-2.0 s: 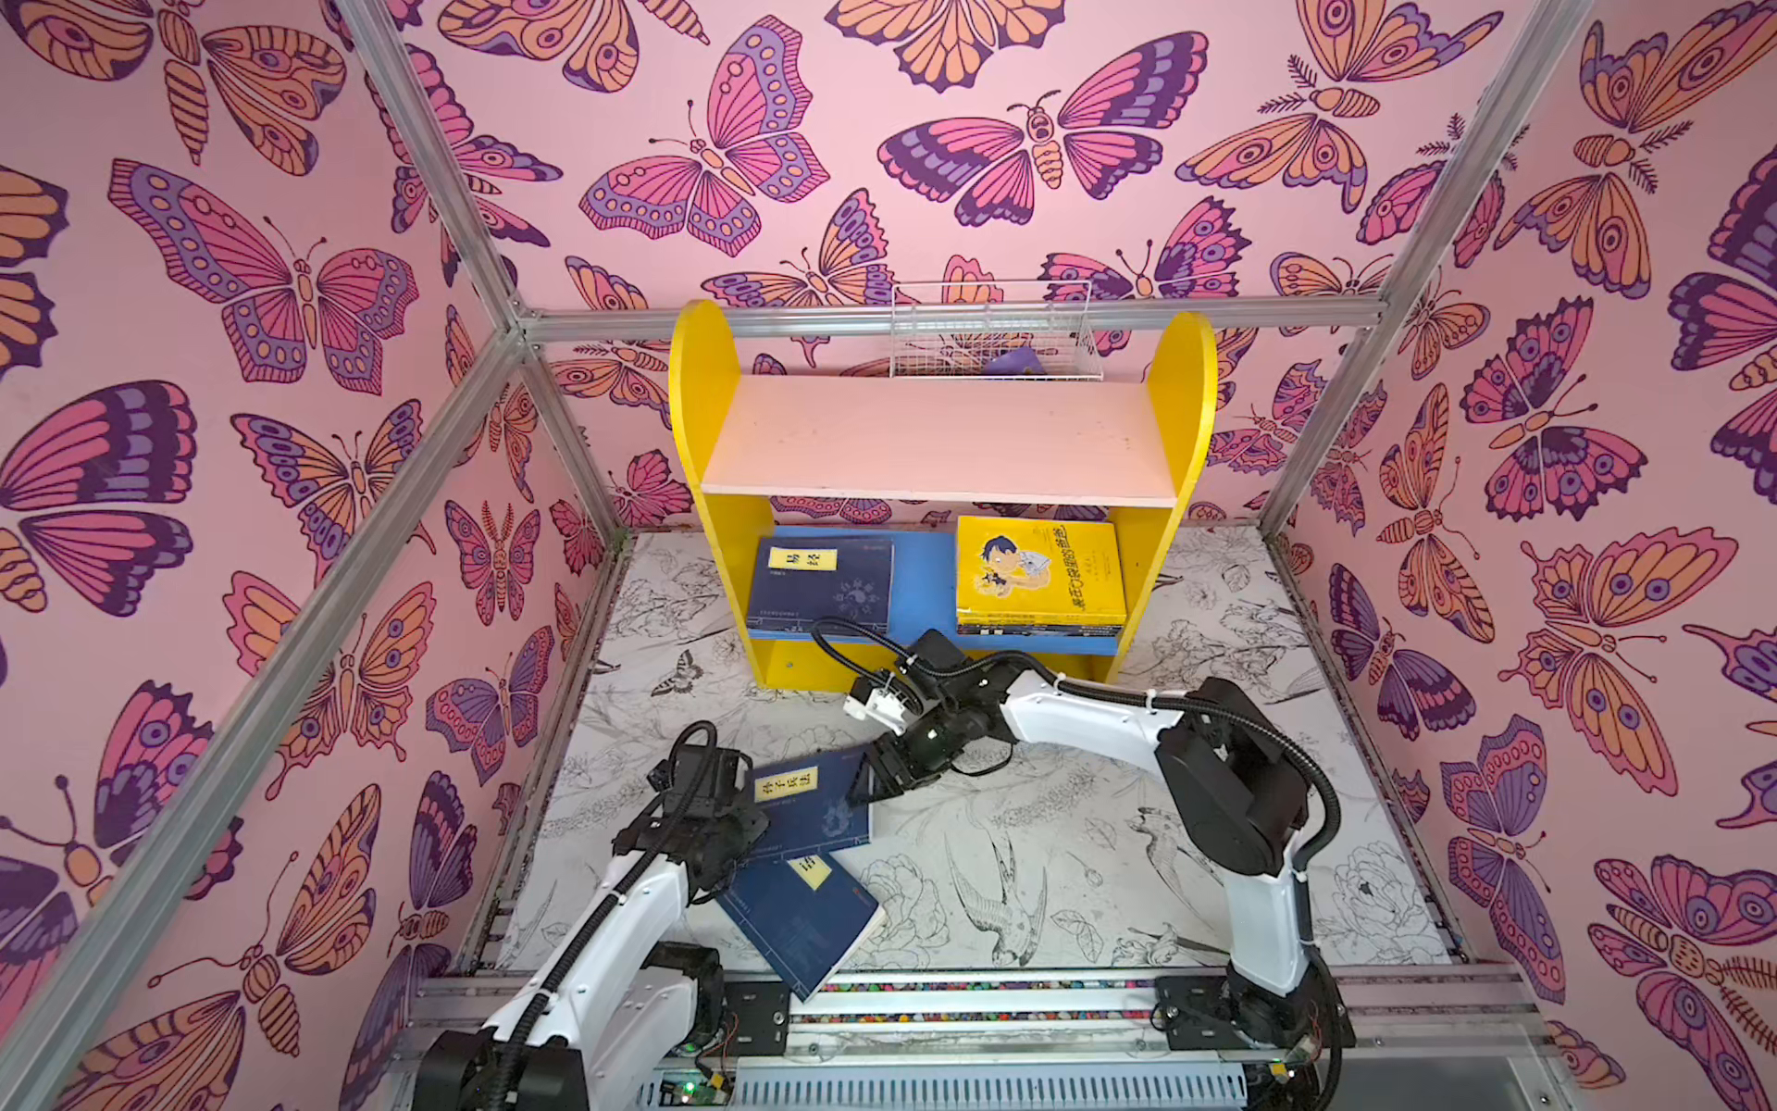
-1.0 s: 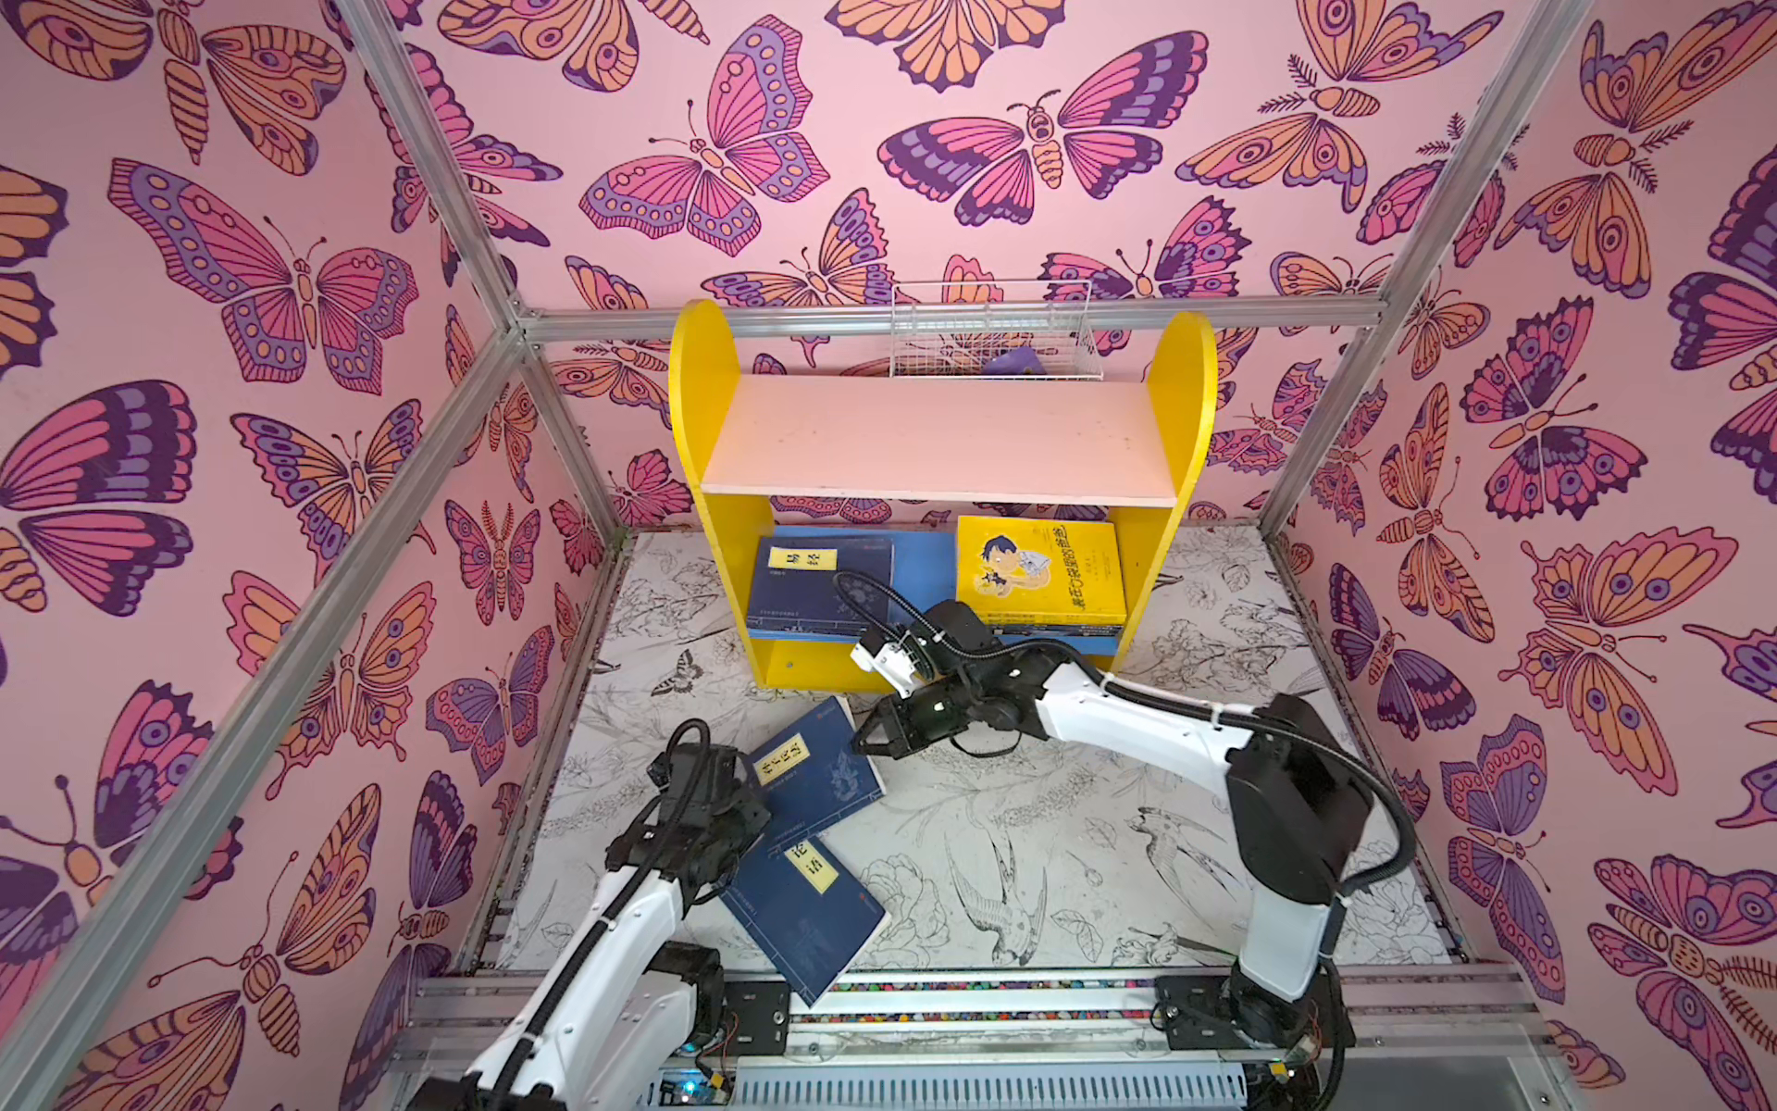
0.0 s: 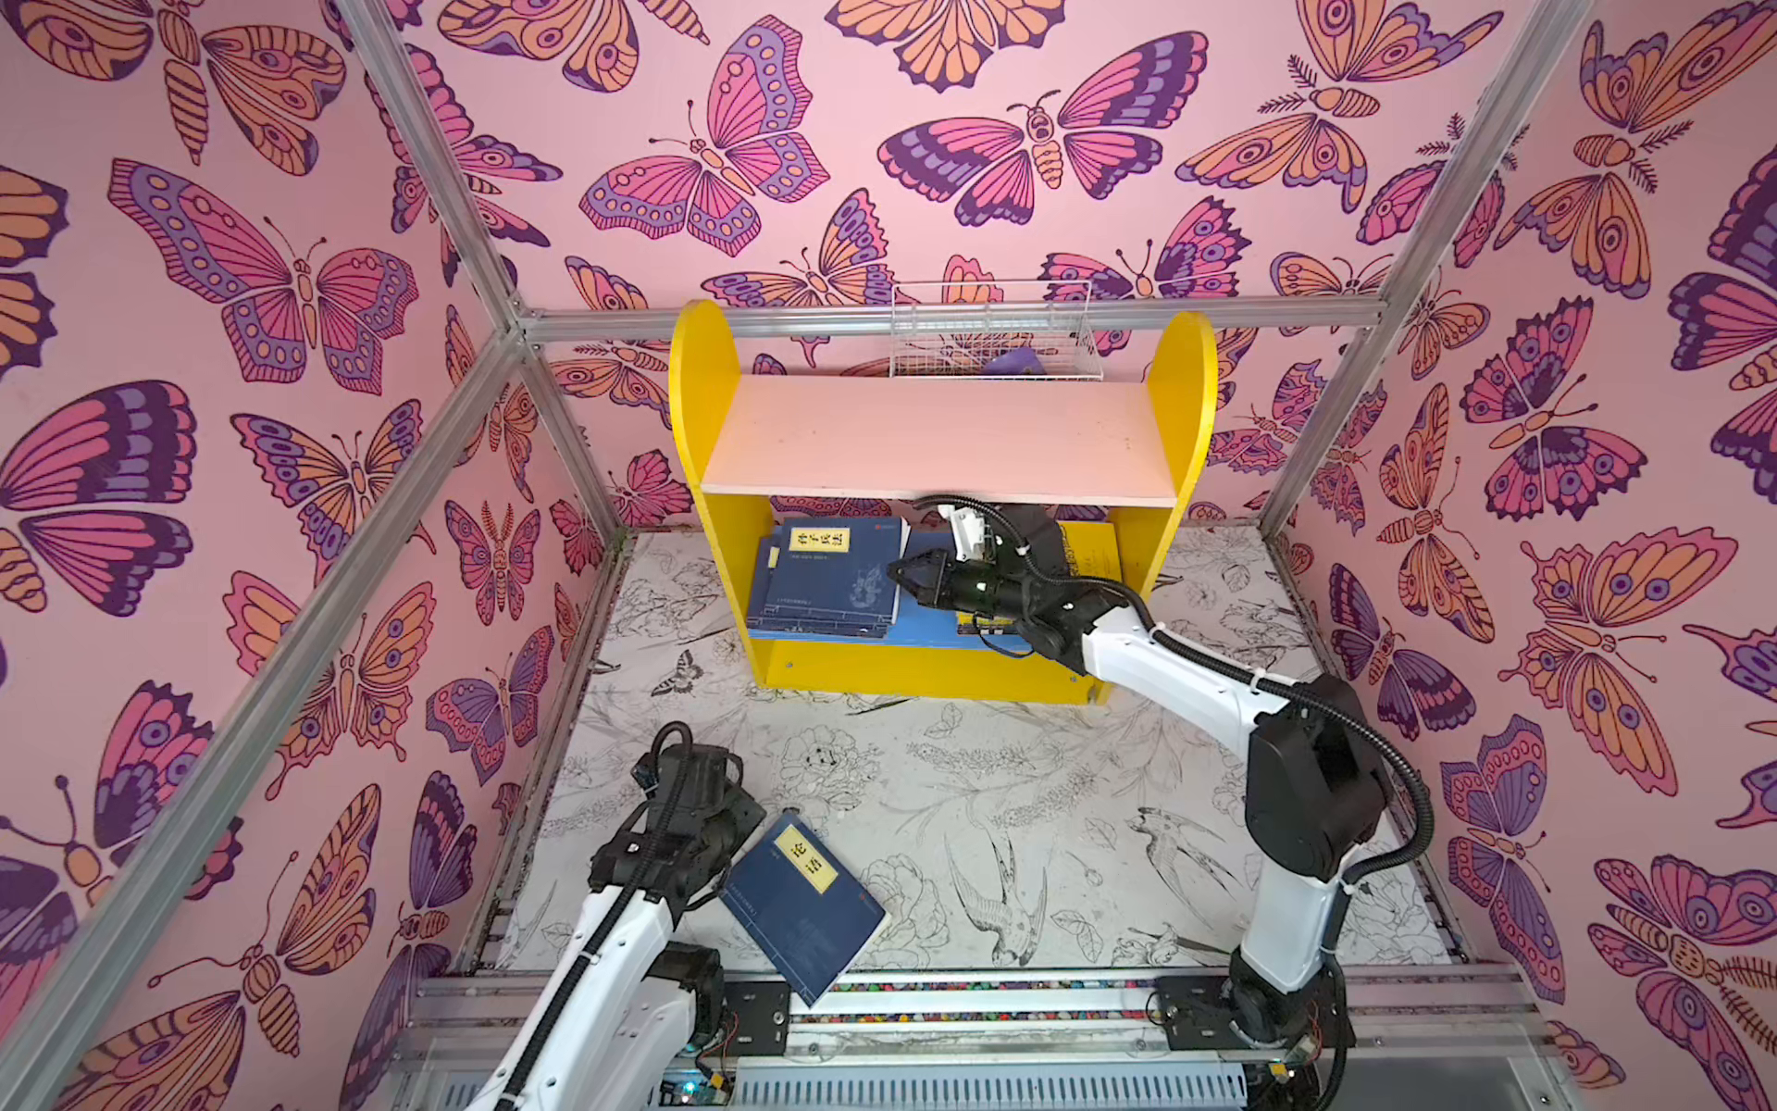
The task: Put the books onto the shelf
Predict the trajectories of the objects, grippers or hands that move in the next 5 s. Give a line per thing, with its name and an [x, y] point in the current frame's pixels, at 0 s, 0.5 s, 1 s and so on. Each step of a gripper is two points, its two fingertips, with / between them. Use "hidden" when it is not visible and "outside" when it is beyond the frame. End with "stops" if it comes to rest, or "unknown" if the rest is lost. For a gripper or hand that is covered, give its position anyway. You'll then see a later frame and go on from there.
dark blue book with yellow label: [802, 908] [802, 908] [802, 908] [802, 908] [802, 908] [802, 908] [802, 908] [802, 908] [801, 909] [797, 911] [825, 868]
yellow cartoon book: [1038, 567] [1038, 567] [1043, 567] [1048, 571] [1049, 572] [1049, 572] [1046, 586] [1029, 658] [1022, 714] [1022, 760] [1025, 769]
left gripper: [744, 833]/[764, 808] [746, 833]/[766, 808] [747, 833]/[768, 808] [747, 833]/[769, 808] [749, 833]/[771, 808] [751, 833]/[773, 808] [749, 838]/[771, 812] [734, 860]/[754, 833] [732, 868]/[753, 840] [740, 867]/[764, 837] [759, 851]/[778, 823]
right gripper: [902, 589]/[886, 569] [892, 585]/[876, 565] [884, 594]/[868, 570] [879, 610]/[862, 581] [877, 609]/[863, 577] [875, 607]/[861, 574] [872, 642]/[863, 615] [872, 826]/[891, 830] [859, 903]/[888, 910] [837, 907]/[863, 899] [851, 862]/[873, 848]

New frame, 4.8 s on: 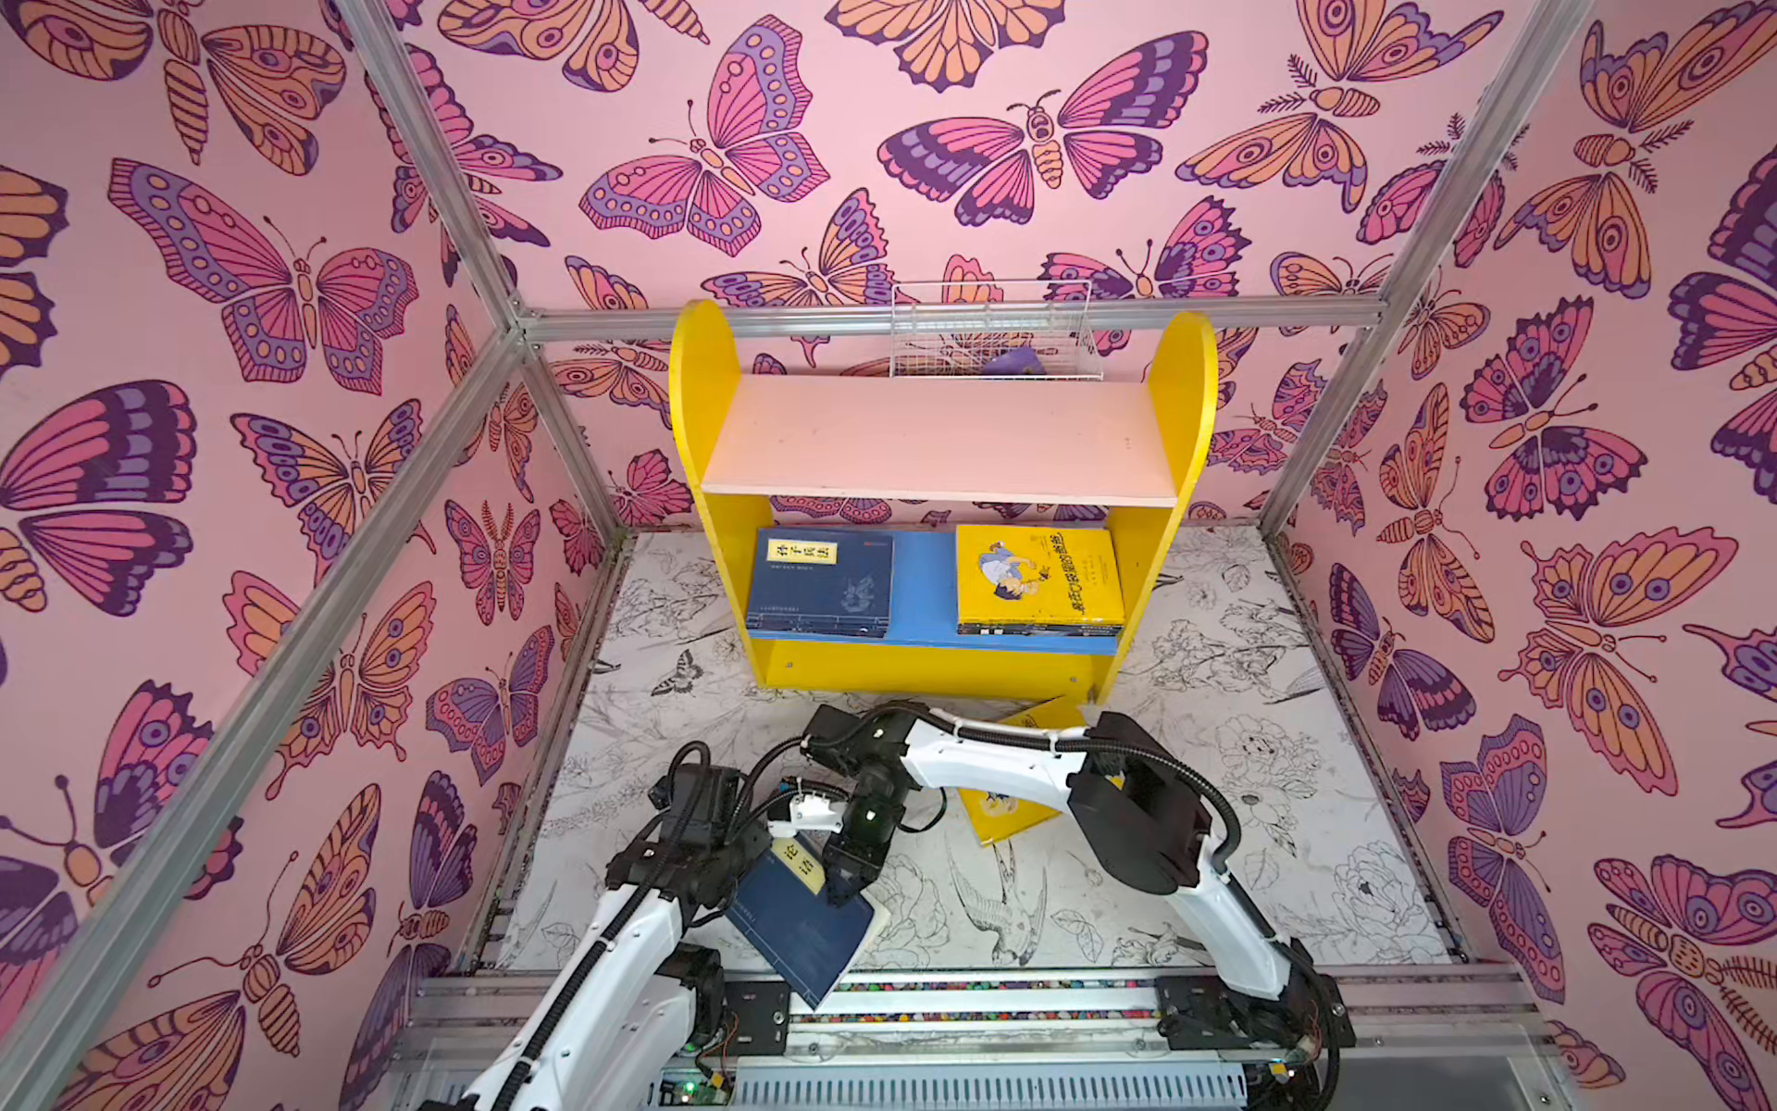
dark blue book with yellow label: [794, 914] [860, 815] [888, 771] [881, 774] [882, 773] [898, 783] [908, 794] [908, 799] [915, 788] [921, 825] [924, 850]
left gripper: [741, 869]/[766, 842] [779, 830]/[791, 802] [806, 801]/[813, 770] [822, 783]/[832, 745] [836, 778]/[852, 744] [843, 780]/[862, 754] [854, 781]/[871, 754] [874, 783]/[886, 751] [874, 787]/[887, 753] [872, 795]/[888, 760] [861, 818]/[874, 788]
right gripper: [830, 903]/[855, 894] [876, 816]/[893, 794] [892, 764]/[903, 738] [884, 743]/[889, 719] [890, 757]/[899, 735] [910, 787]/[925, 764] [929, 818]/[952, 805] [948, 863]/[982, 866] [952, 832]/[980, 837] [968, 839]/[991, 834] [1004, 887]/[1041, 883]

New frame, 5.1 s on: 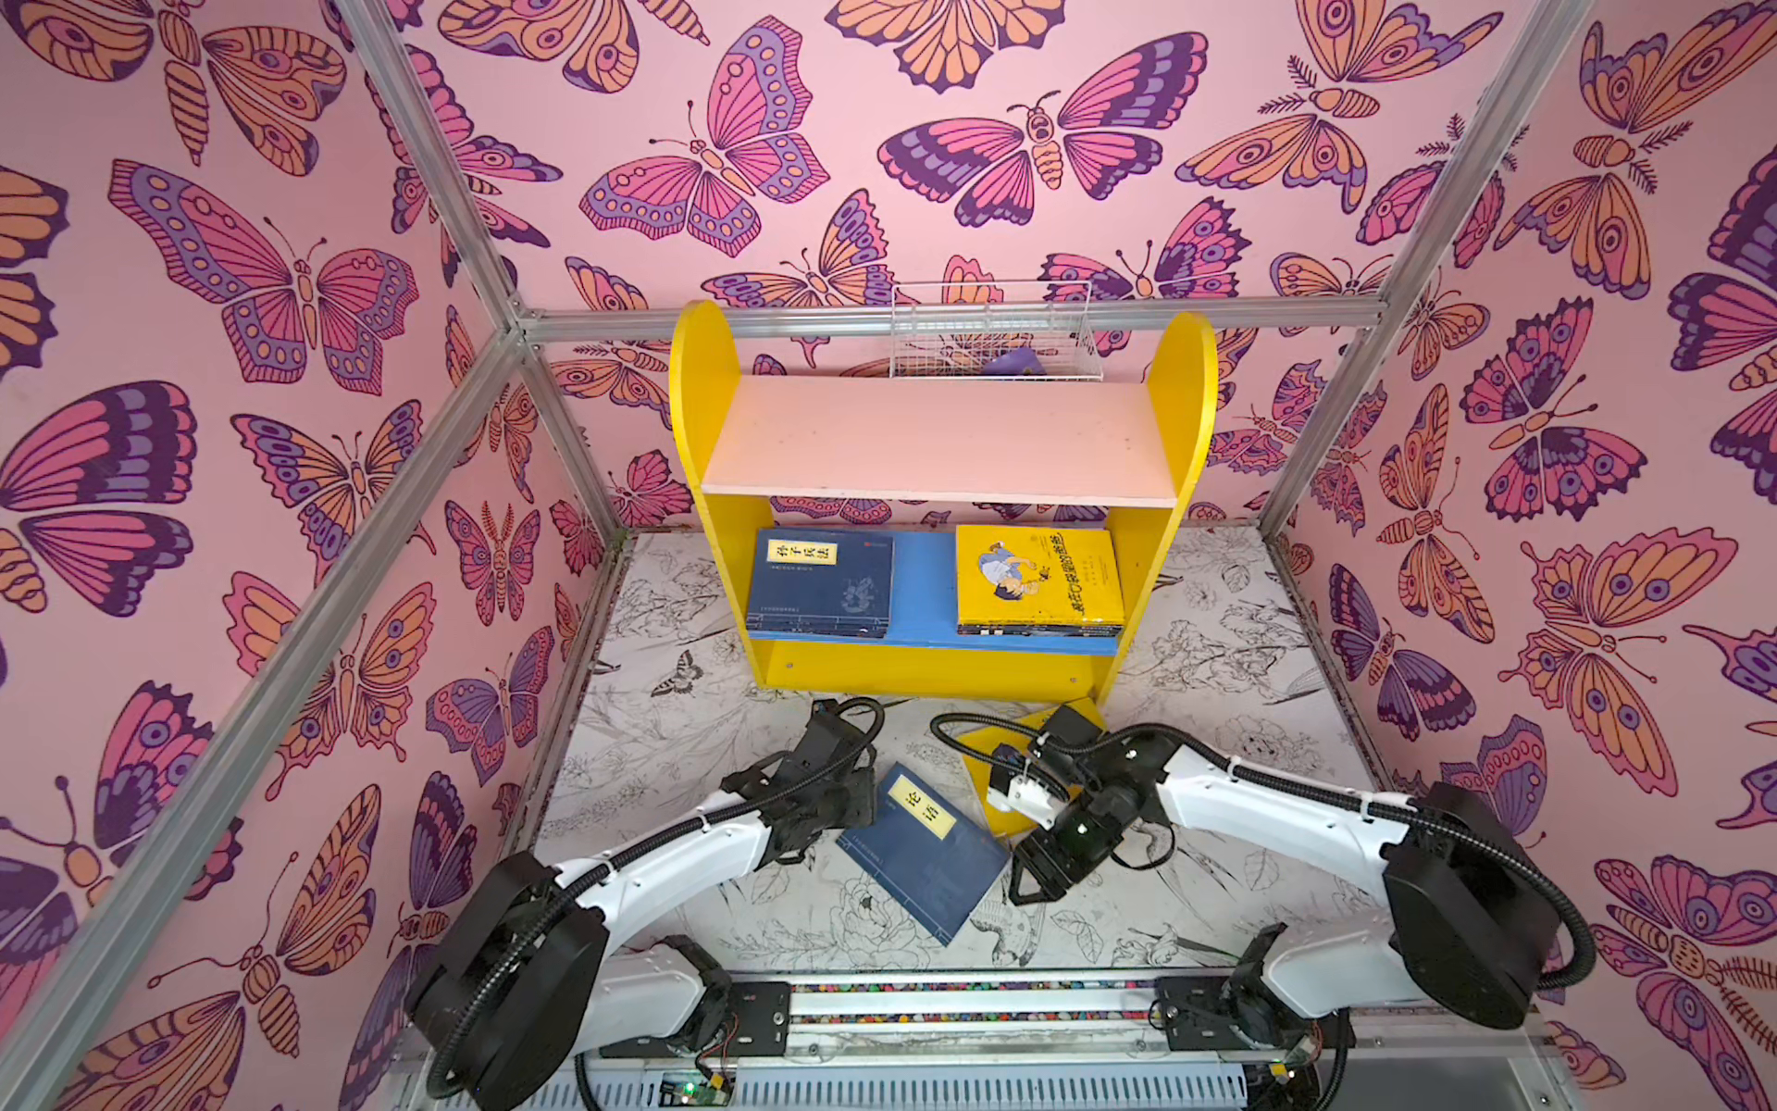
dark blue book with yellow label: [925, 853] [911, 838] [898, 823] [897, 822] [897, 822] [894, 807] [883, 777] [889, 729] [893, 711] [891, 708] [888, 693]
left gripper: [858, 825]/[869, 797] [850, 829]/[865, 807] [842, 833]/[861, 816] [836, 839]/[852, 822] [836, 837]/[854, 820] [834, 831]/[854, 814] [816, 814]/[831, 794] [796, 769]/[811, 736] [816, 758]/[841, 727] [815, 746]/[837, 712] [810, 741]/[833, 704]
right gripper: [1013, 900]/[1055, 897] [961, 838]/[997, 838] [909, 776]/[940, 779] [933, 803]/[958, 808] [937, 825]/[966, 824] [927, 813]/[959, 810] [914, 783]/[941, 762] [930, 740]/[941, 718] [932, 726]/[945, 704] [938, 731]/[951, 709] [969, 730]/[965, 709]

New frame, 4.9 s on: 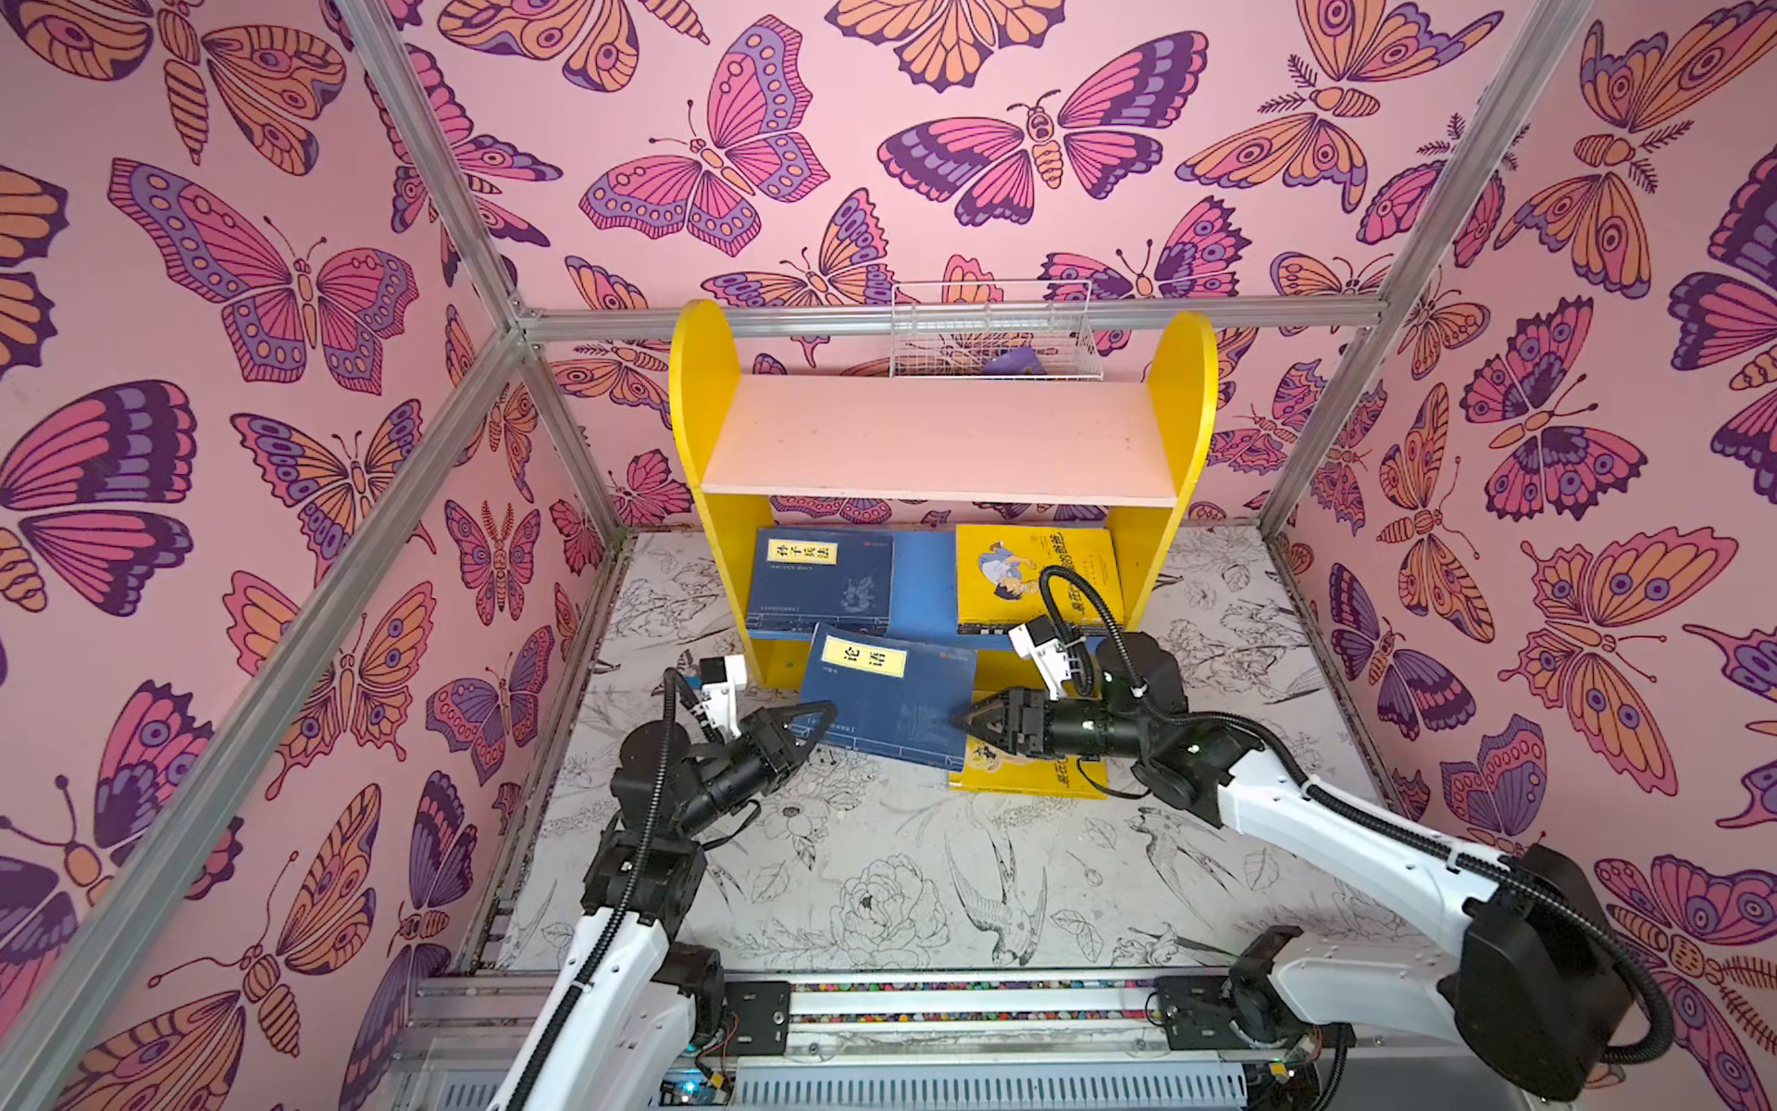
dark blue book with yellow label: [888, 694] [888, 688] [887, 686] [887, 711] [895, 703] [901, 674] [900, 674] [877, 599] [836, 565] [823, 567] [819, 572]
left gripper: [811, 742]/[833, 705] [809, 740]/[833, 700] [808, 739]/[833, 697] [811, 759]/[836, 720] [816, 755]/[841, 713] [814, 737]/[841, 685] [811, 738]/[841, 687] [773, 743]/[779, 700] [750, 778]/[741, 740] [750, 788]/[741, 752] [756, 789]/[750, 753]
right gripper: [969, 733]/[966, 714] [971, 717]/[958, 692] [943, 711]/[935, 688] [993, 674]/[1002, 642] [1013, 712]/[1003, 683] [985, 729]/[968, 704] [971, 725]/[957, 703] [938, 649]/[926, 627] [888, 604]/[879, 586] [873, 597]/[863, 580] [873, 595]/[860, 577]

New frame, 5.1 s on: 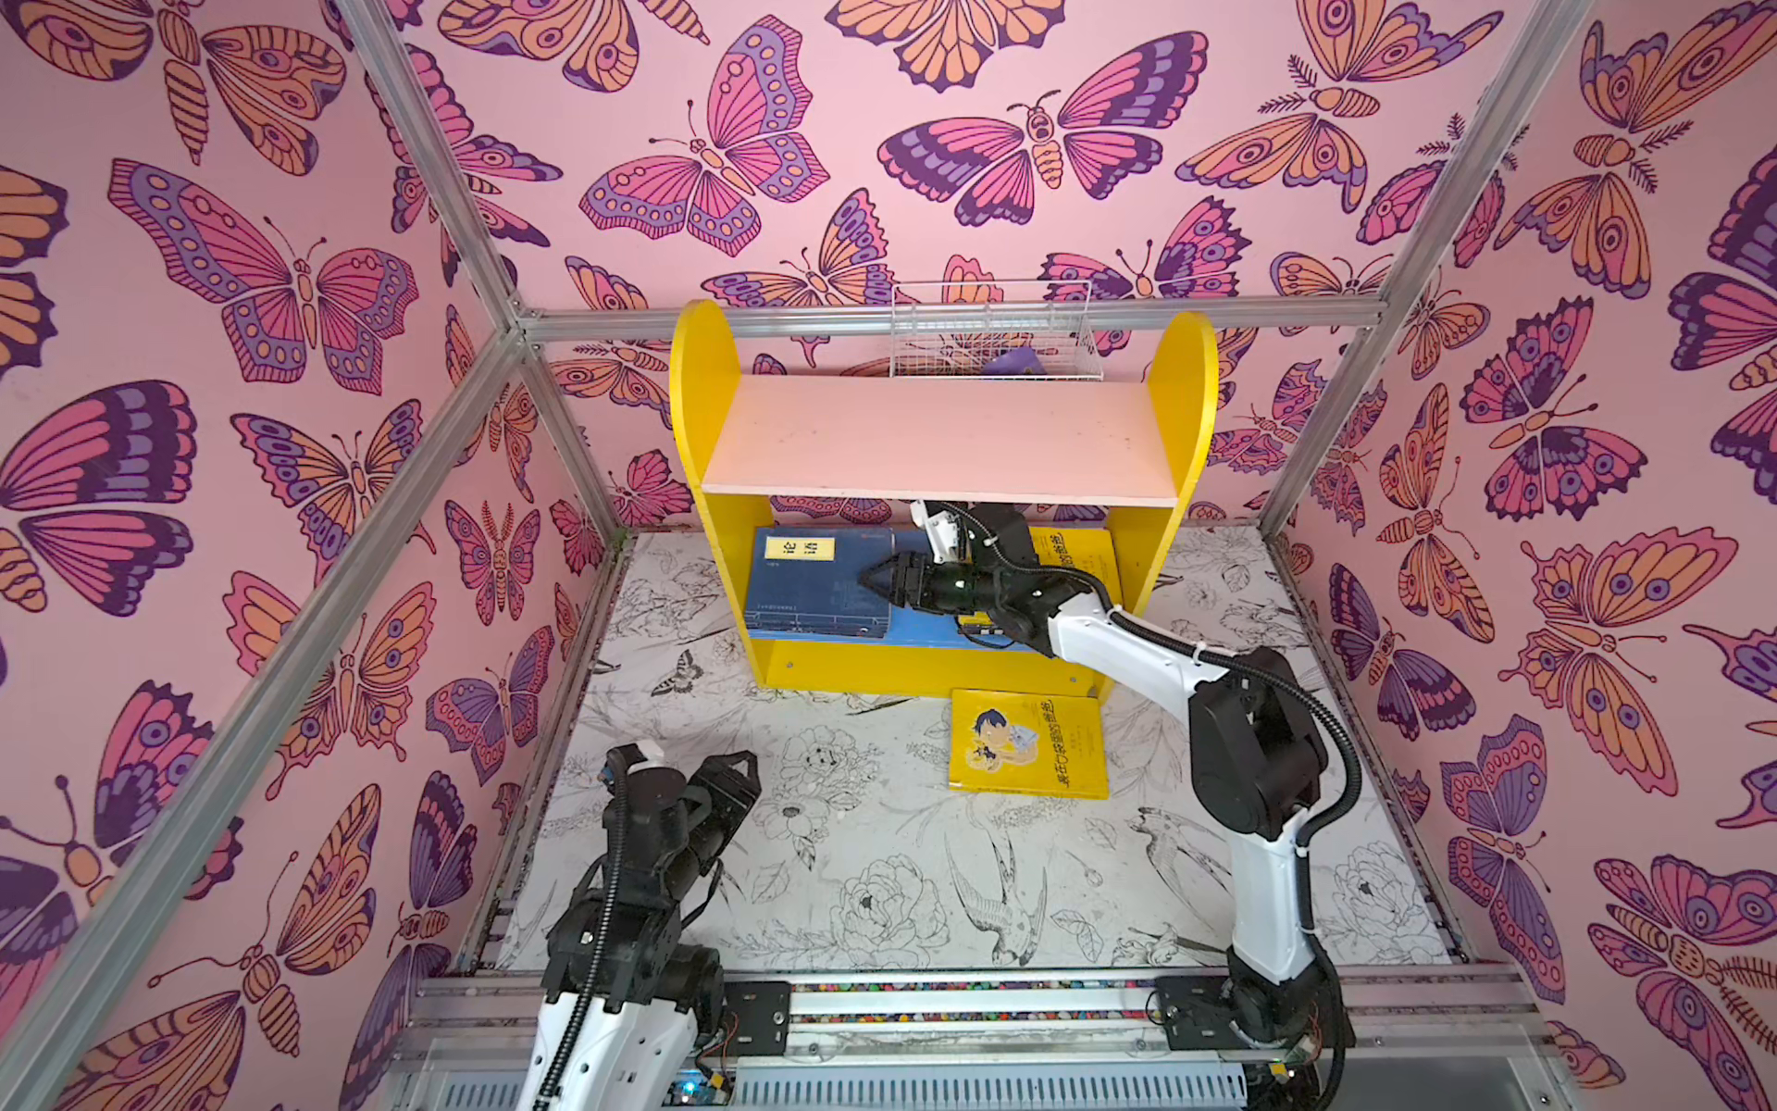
left gripper: [758, 789]/[752, 753] [766, 753]/[761, 719] [764, 755]/[755, 722] [764, 764]/[752, 731] [764, 767]/[752, 734] [783, 770]/[775, 737] [877, 772]/[888, 742] [949, 781]/[956, 751] [952, 778]/[962, 747] [943, 783]/[954, 753] [939, 788]/[950, 758]
right gripper: [875, 594]/[861, 575] [888, 617]/[869, 580] [894, 683]/[866, 642] [837, 685]/[816, 646] [825, 673]/[805, 634] [880, 703]/[859, 665] [1086, 775]/[1075, 739] [1086, 780]/[1077, 753] [1080, 760]/[1068, 735] stops

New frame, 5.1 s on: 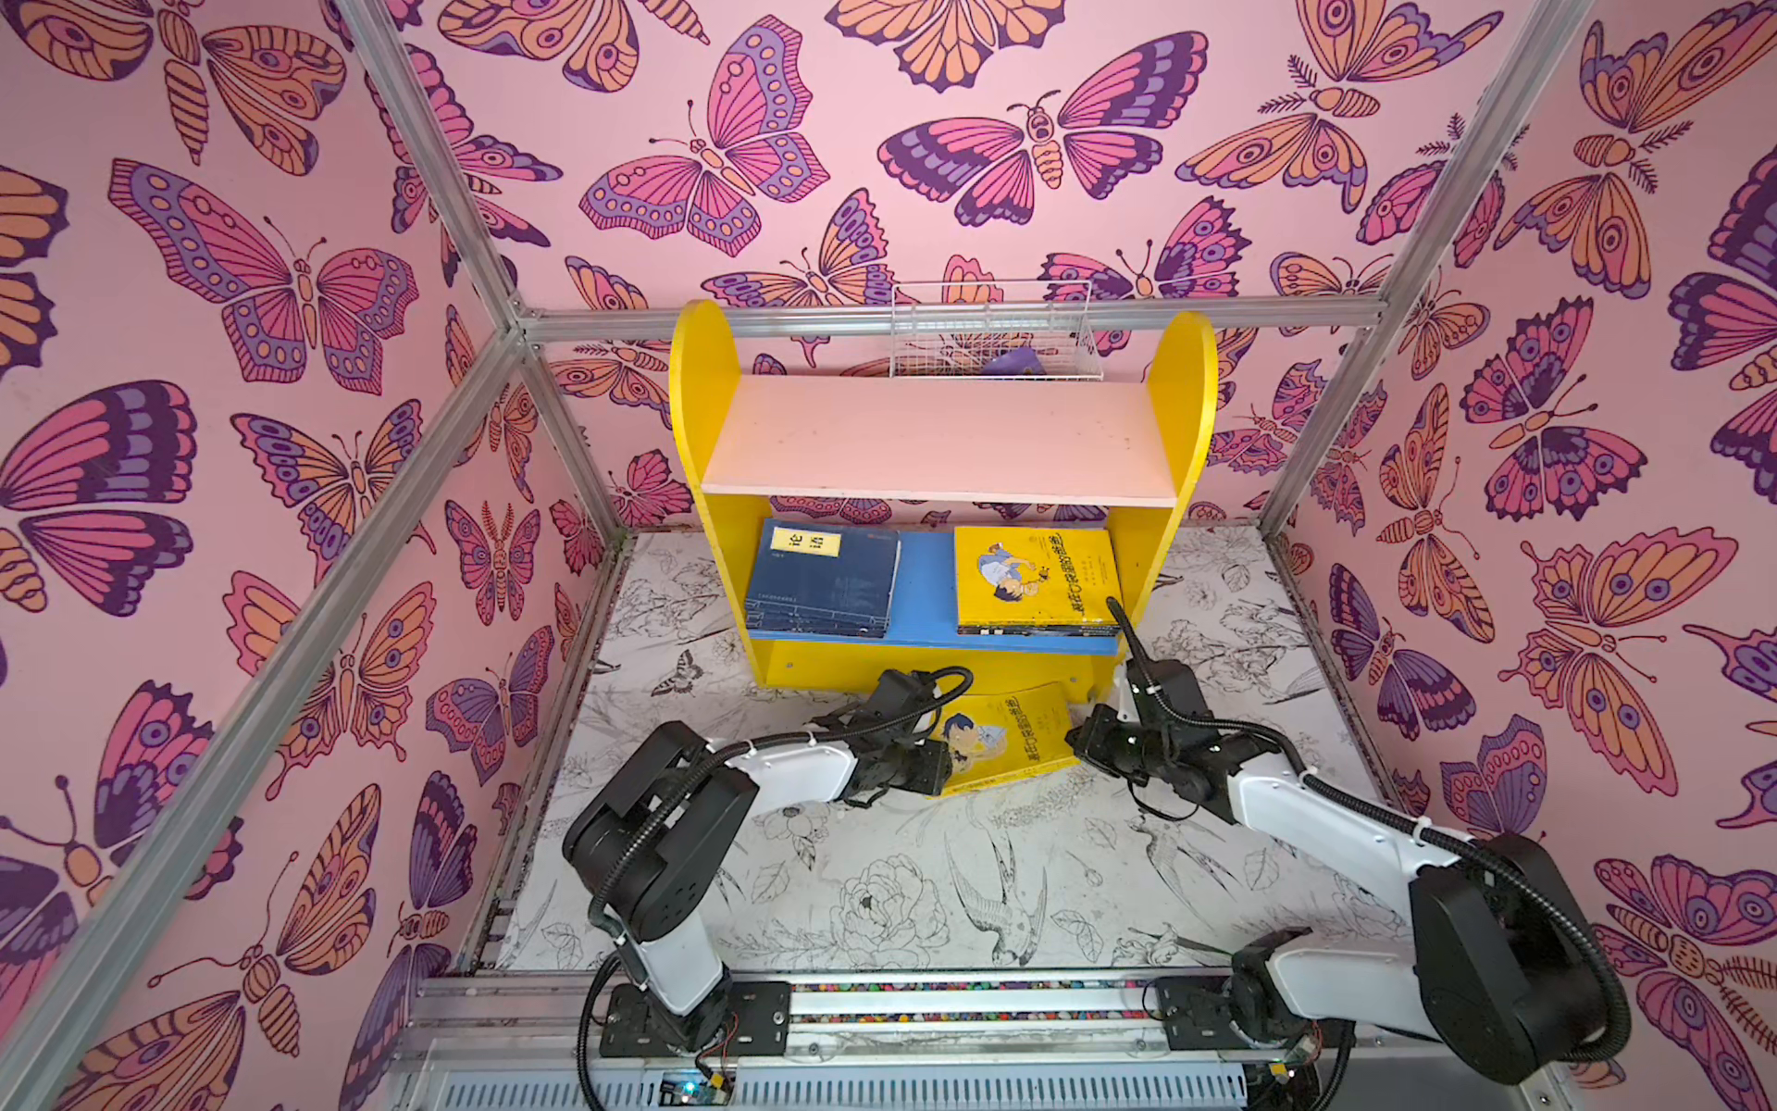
yellow cartoon book: [1002, 736] [991, 733] [985, 730] [981, 729] [983, 736] [981, 734] [982, 731] [983, 727] [979, 722] [976, 700] [972, 680]
left gripper: [938, 789]/[950, 758] [936, 800]/[955, 761] [917, 783]/[915, 742] [892, 773]/[892, 732] [910, 775]/[907, 737] [918, 773]/[914, 743] [925, 771]/[920, 746] [926, 771]/[927, 746] [904, 768]/[916, 737] [865, 749]/[892, 706] [869, 744]/[908, 708]
right gripper: [1083, 758]/[1069, 733] [1077, 755]/[1063, 730] [1069, 747]/[1052, 725] [1069, 747]/[1049, 725] [1071, 745]/[1051, 721] [1082, 735]/[1056, 702] [1086, 728]/[1057, 686] [1062, 731]/[1037, 697] [1058, 730]/[1032, 706] [1068, 711]/[1041, 686] [1066, 689]/[1041, 664]

